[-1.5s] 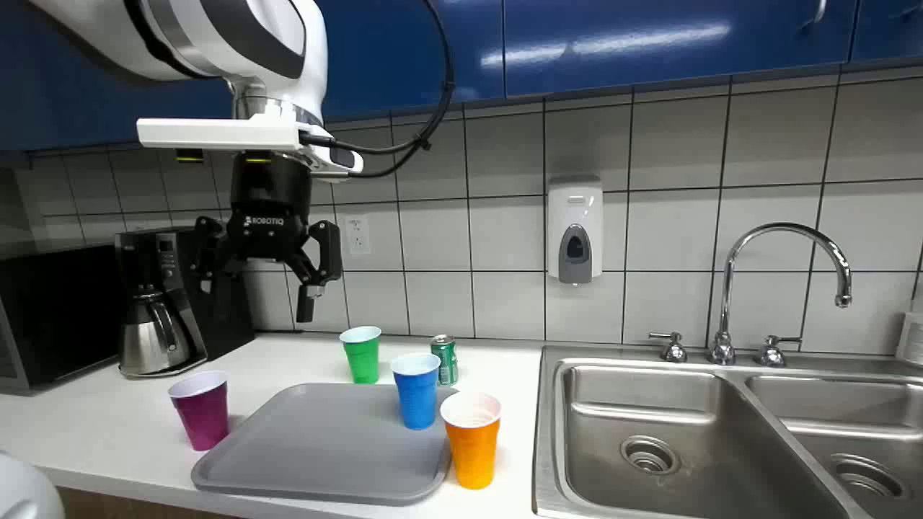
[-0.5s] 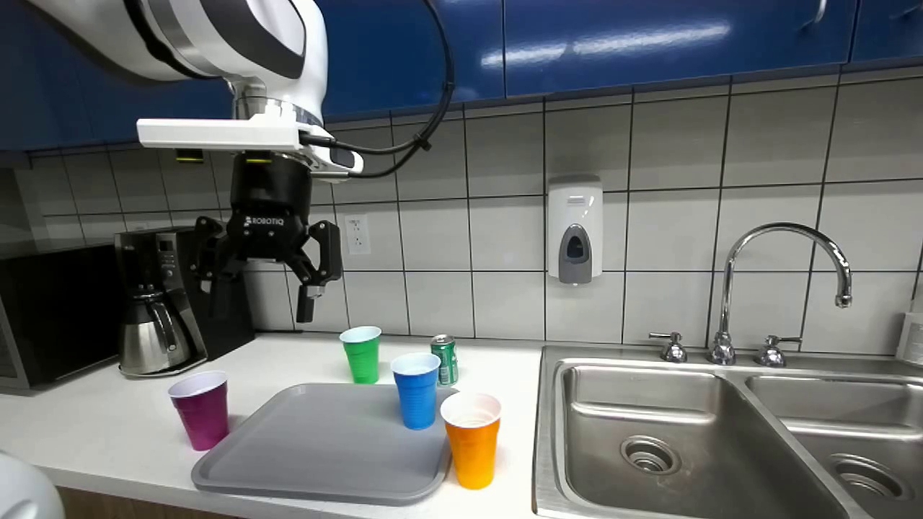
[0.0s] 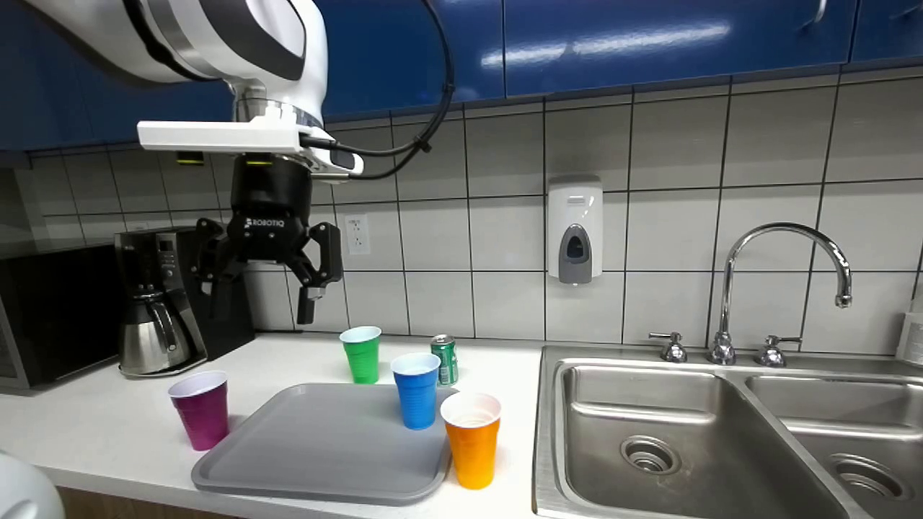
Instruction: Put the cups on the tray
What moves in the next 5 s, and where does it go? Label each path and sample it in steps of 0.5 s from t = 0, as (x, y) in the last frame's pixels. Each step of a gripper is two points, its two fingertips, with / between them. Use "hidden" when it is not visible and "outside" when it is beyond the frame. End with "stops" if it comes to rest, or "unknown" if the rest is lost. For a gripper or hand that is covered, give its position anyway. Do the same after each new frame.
gripper: (306, 323)/(224, 320) (318, 344)/(239, 343) (354, 351)/(285, 350) (396, 366)/(334, 367) (430, 371)/(372, 372) (456, 378)/(400, 378) (471, 390)/(415, 392) (478, 402)/(423, 404) (480, 409)/(425, 412) stops

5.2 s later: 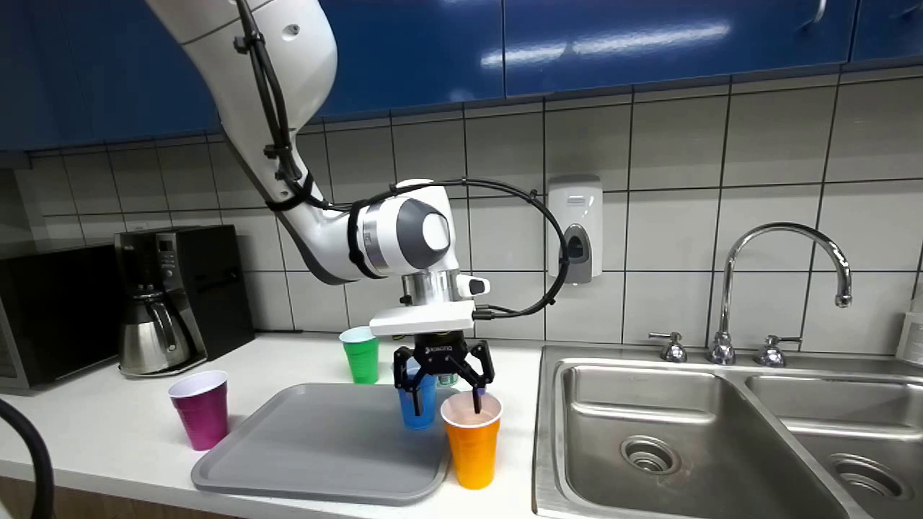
orange plastic cup: (472, 438) (472, 438) (472, 438) (472, 438) (472, 438) (472, 438) (472, 438) (472, 438) (475, 431) (481, 419) (475, 405)
gripper: (477, 411)/(423, 415) (477, 411)/(423, 415) (477, 411)/(423, 415) (477, 411)/(423, 415) (476, 413)/(421, 417) (470, 417)/(416, 423) (468, 424)/(413, 430) (470, 419)/(426, 426) (457, 424)/(444, 427) (457, 415)/(456, 415) (455, 396)/(453, 397)

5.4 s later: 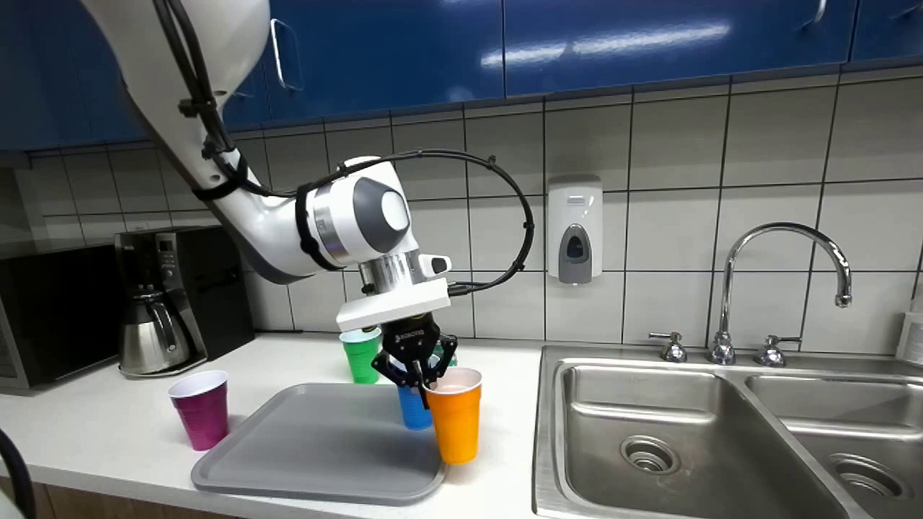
orange plastic cup: (454, 414) (423, 419) (409, 426) (397, 432) stops
gripper: (432, 406)/(430, 406) (400, 413)/(398, 413) (377, 419)/(375, 420) (371, 426)/(368, 428) (387, 418)/(351, 432) (396, 392)/(341, 413) (392, 369)/(338, 387) (378, 351)/(327, 370) (373, 353)/(325, 371) (369, 350)/(325, 367) (367, 347)/(326, 363)

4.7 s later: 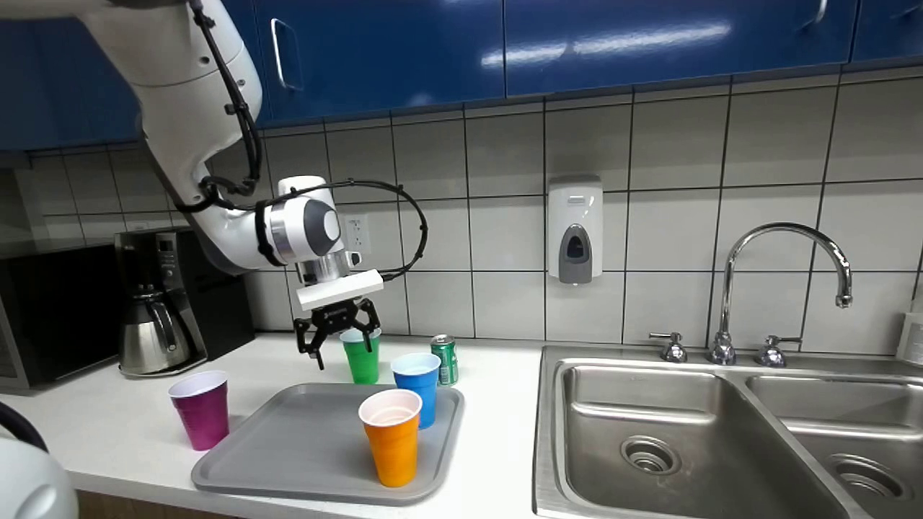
green plastic cup: (362, 355) (362, 355) (362, 355) (362, 355) (362, 355) (364, 353) (369, 349) (371, 341) (366, 336) (356, 352) (349, 373)
gripper: (367, 351)/(325, 368) (368, 342)/(328, 358) (365, 336)/(328, 352) (361, 338)/(324, 354) (359, 345)/(327, 360) (352, 350)/(339, 355) (352, 350)/(351, 350) (359, 337)/(358, 338) (351, 330)/(350, 331) (339, 347)/(338, 348) (331, 369)/(330, 369)

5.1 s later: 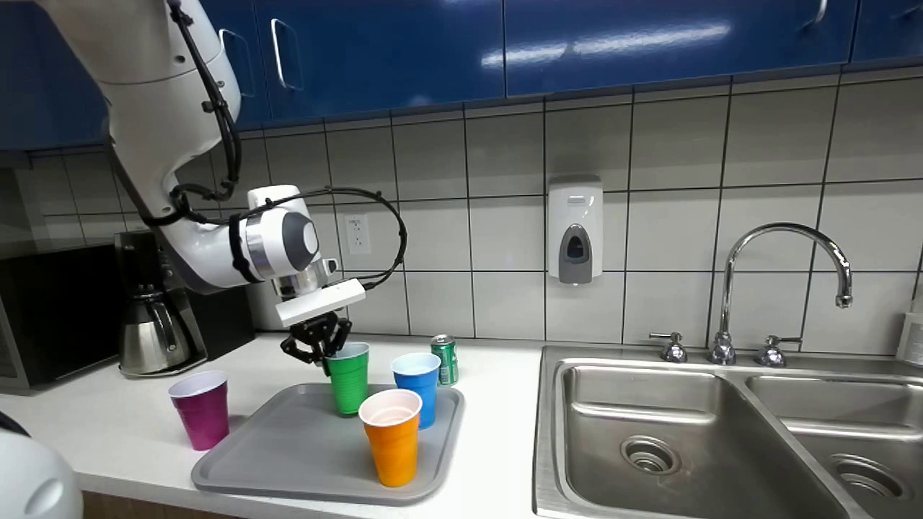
gripper: (330, 373)/(329, 373) (334, 377)/(322, 383) (347, 356)/(309, 374) (346, 335)/(301, 355) (345, 335)/(298, 356) (345, 336)/(298, 356) (345, 336)/(298, 356) (343, 337)/(296, 357) (322, 340)/(275, 362) (315, 338)/(267, 360) (314, 349)/(265, 370)

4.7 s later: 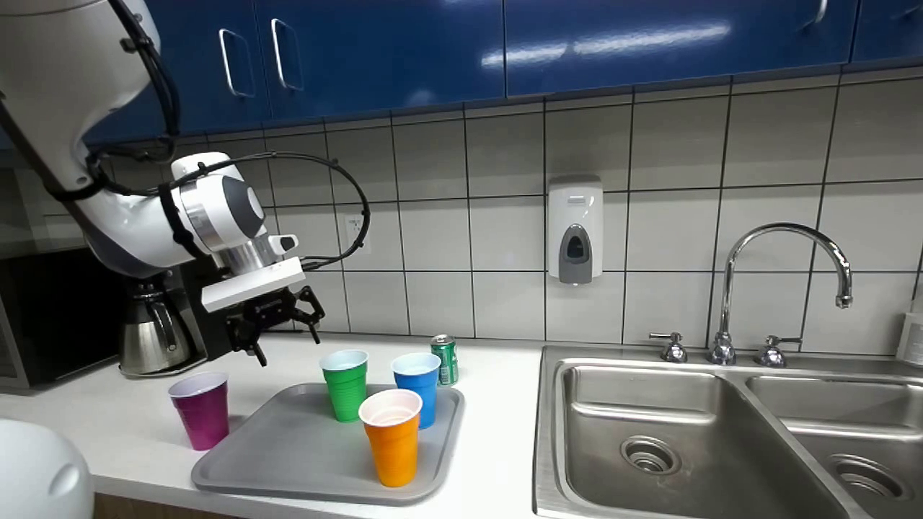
gripper: (316, 341)/(268, 363) (310, 353)/(259, 371) (295, 360)/(241, 374) (286, 363)/(231, 376) (281, 364)/(225, 376) (280, 365)/(224, 378) (280, 366)/(225, 378) (275, 366)/(219, 377) (259, 369)/(203, 379) (257, 369)/(202, 379) (255, 378)/(201, 388)

